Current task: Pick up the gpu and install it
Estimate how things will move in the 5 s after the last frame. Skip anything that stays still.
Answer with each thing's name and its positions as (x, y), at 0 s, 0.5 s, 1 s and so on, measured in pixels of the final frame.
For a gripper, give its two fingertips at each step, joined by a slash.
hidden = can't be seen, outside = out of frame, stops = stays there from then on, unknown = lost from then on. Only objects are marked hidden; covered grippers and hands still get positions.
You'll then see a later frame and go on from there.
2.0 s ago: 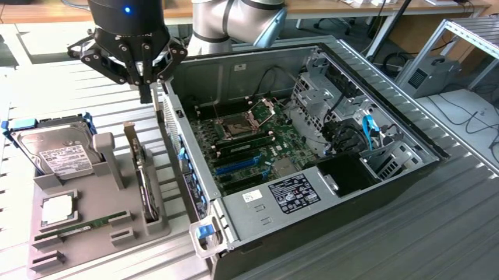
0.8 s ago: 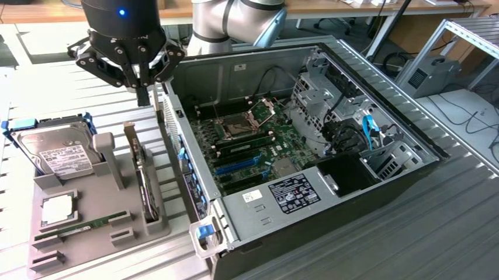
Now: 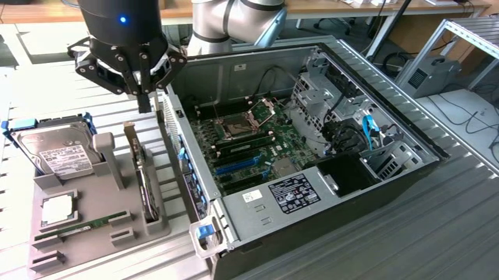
gripper: (146, 108)/(146, 108) (147, 112)/(146, 112) (147, 114)/(147, 114) (148, 117)/(147, 117) (148, 120)/(148, 120) (149, 123)/(148, 123) (147, 124)/(147, 124) (144, 126)/(144, 126) (144, 128)/(144, 128) (145, 131)/(144, 131) (145, 135)/(145, 135)

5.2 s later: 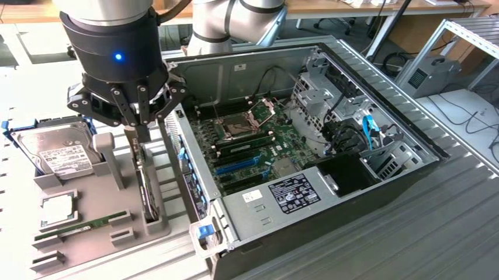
gripper: (146, 137)/(145, 137) (146, 140)/(146, 140) (146, 142)/(146, 142) (147, 142)/(146, 142) (147, 142)/(146, 142) (147, 142)/(146, 142) (147, 143)/(146, 143) (153, 149)/(128, 154) (155, 155)/(131, 160) (156, 163)/(133, 168) (156, 164)/(134, 169)

